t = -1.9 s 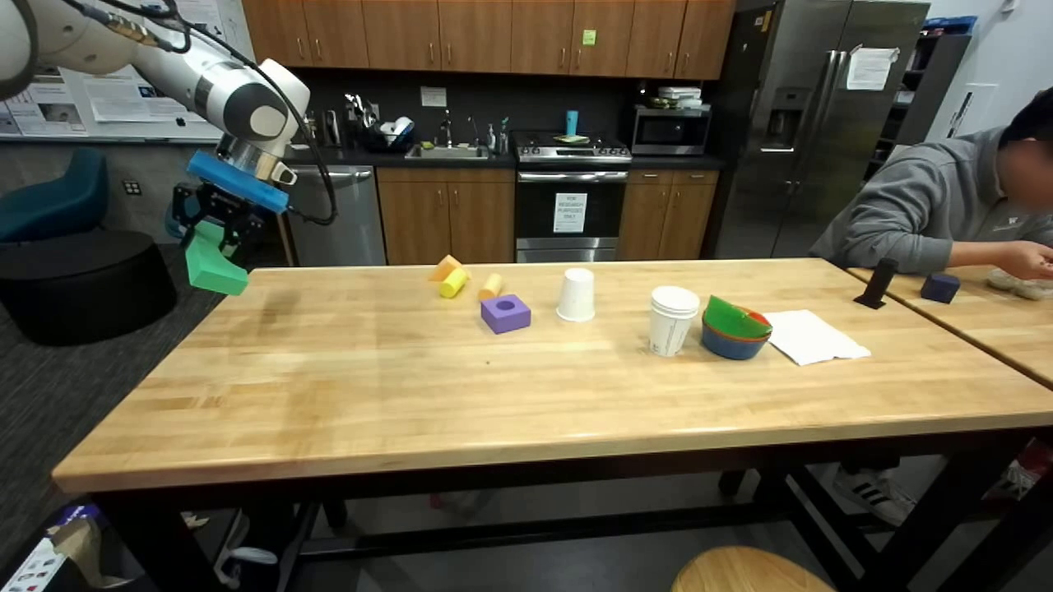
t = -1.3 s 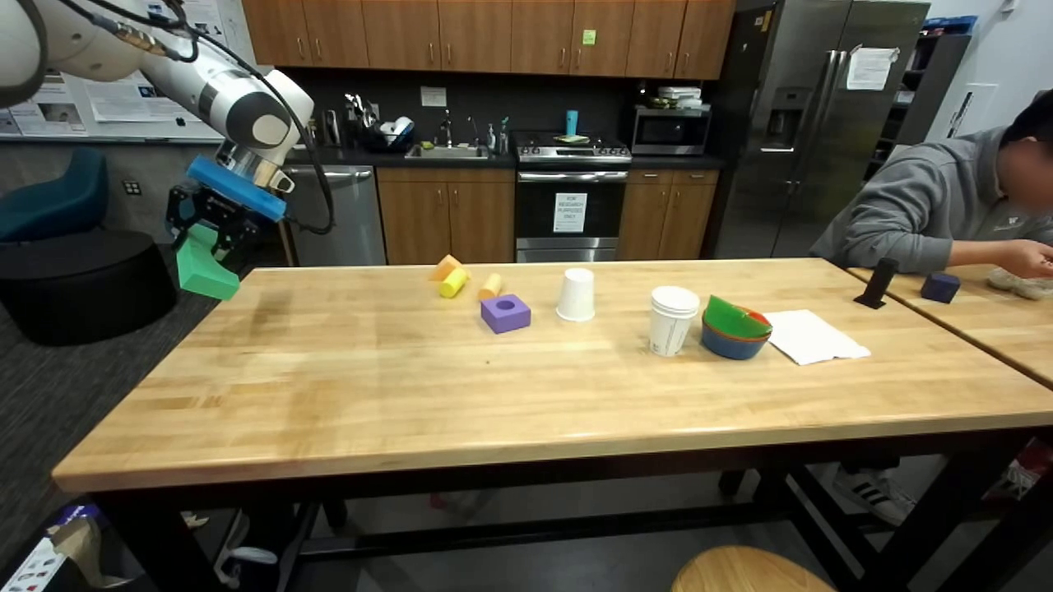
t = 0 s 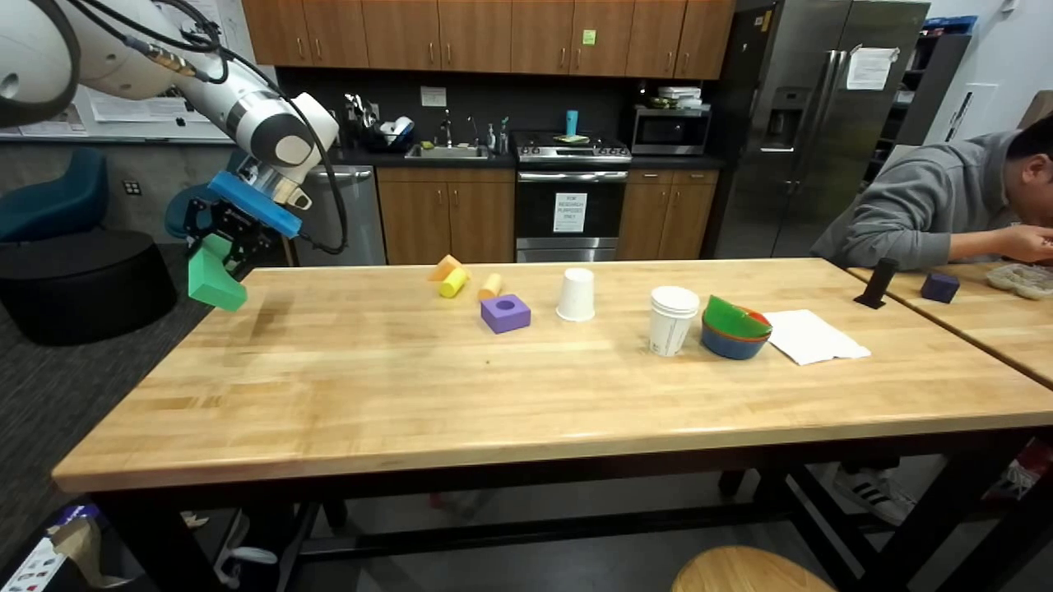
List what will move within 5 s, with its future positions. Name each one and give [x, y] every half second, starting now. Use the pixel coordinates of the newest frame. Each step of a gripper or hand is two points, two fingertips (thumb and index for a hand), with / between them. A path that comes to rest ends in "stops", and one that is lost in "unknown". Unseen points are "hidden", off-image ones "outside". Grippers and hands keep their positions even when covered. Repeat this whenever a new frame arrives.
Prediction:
green foam arch block: [214, 275] [214, 284] [217, 294] stops
person's hand: [1048, 235]/[1051, 245] [1048, 237]/[1051, 248] [1048, 235]/[1051, 247] [1048, 236]/[1051, 248] [1048, 237]/[1051, 249] [1048, 239]/[1051, 251] [1049, 249]/[1051, 261] [1050, 259]/[1051, 272] [1050, 270]/[1051, 284] stops
gripper: [214, 272]/[187, 259] [214, 281]/[188, 267] [216, 291]/[192, 276] [213, 289]/[189, 273] [218, 290]/[195, 273] [224, 298]/[202, 281] [227, 300]/[205, 283] [224, 302]/[203, 284] [215, 306]/[195, 287] [224, 300]/[204, 280] [219, 298]/[200, 278]

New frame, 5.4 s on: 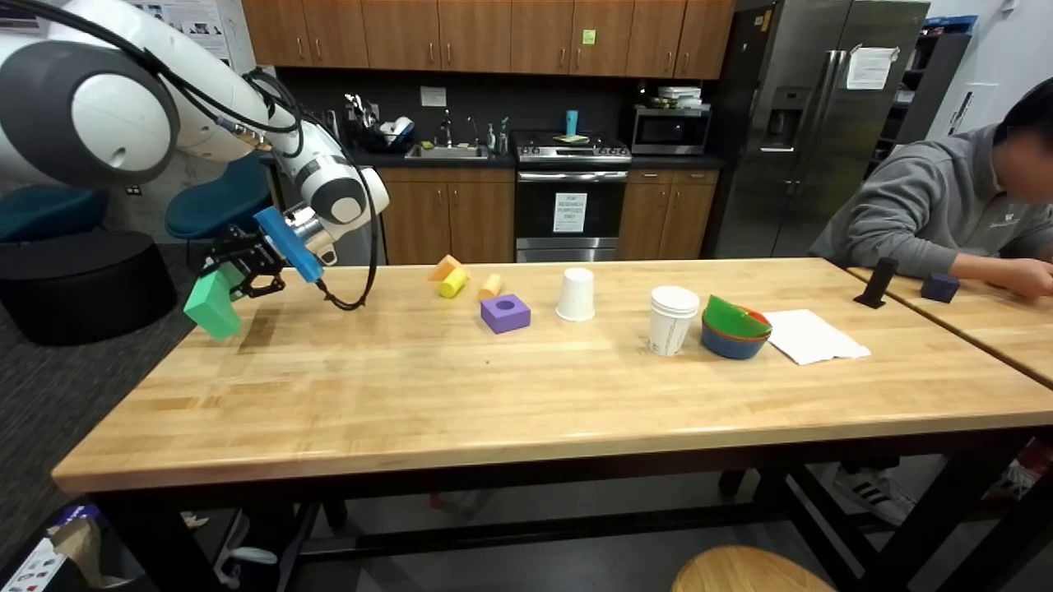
green foam arch block: [214, 303] [214, 306] [214, 310] [216, 313] [216, 315] [217, 317] [218, 318] [219, 319] [202, 328] stops
person's hand: [1050, 271]/[1051, 286] [1050, 262]/[1051, 276] [1049, 248]/[1051, 260] [1047, 230]/[1051, 239] [1045, 227]/[1051, 236] [1047, 224]/[1051, 234] [1047, 228]/[1051, 239] [1048, 232]/[1051, 243] [1048, 238]/[1051, 250] stops

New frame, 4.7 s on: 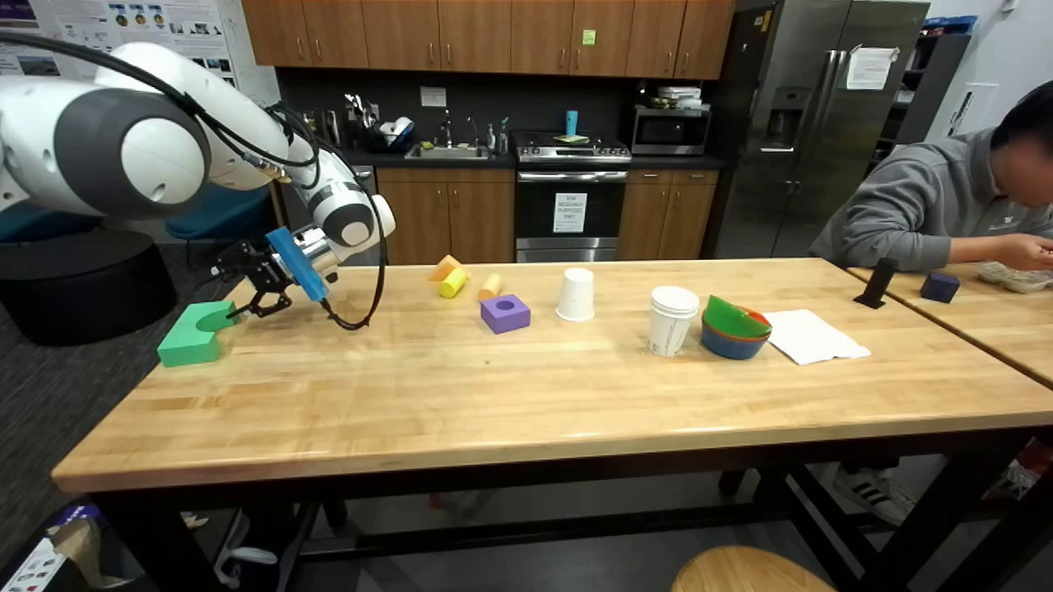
gripper: [225, 317]/[200, 286] [225, 317]/[200, 286] [225, 317]/[200, 286] [225, 317]/[200, 286] [225, 317]/[200, 286] [234, 320]/[202, 282] [270, 331]/[237, 296] [311, 354]/[274, 323] [322, 347]/[275, 322] [309, 333]/[260, 308] [333, 358]/[282, 338]

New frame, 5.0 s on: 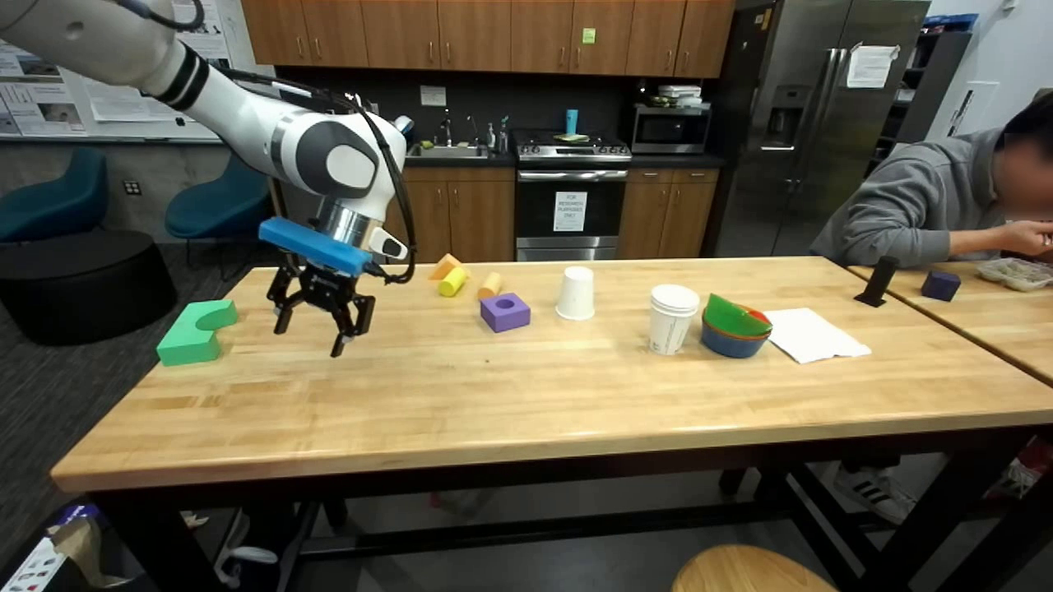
gripper: [333, 358]/[282, 338] [378, 414]/[322, 396] [380, 417]/[324, 399] [391, 413]/[334, 399] [400, 396]/[342, 388] [387, 362]/[326, 367] [374, 340]/[313, 352] [384, 341]/[322, 360] [381, 322]/[323, 347] [373, 301]/[316, 321] [368, 288]/[310, 303]

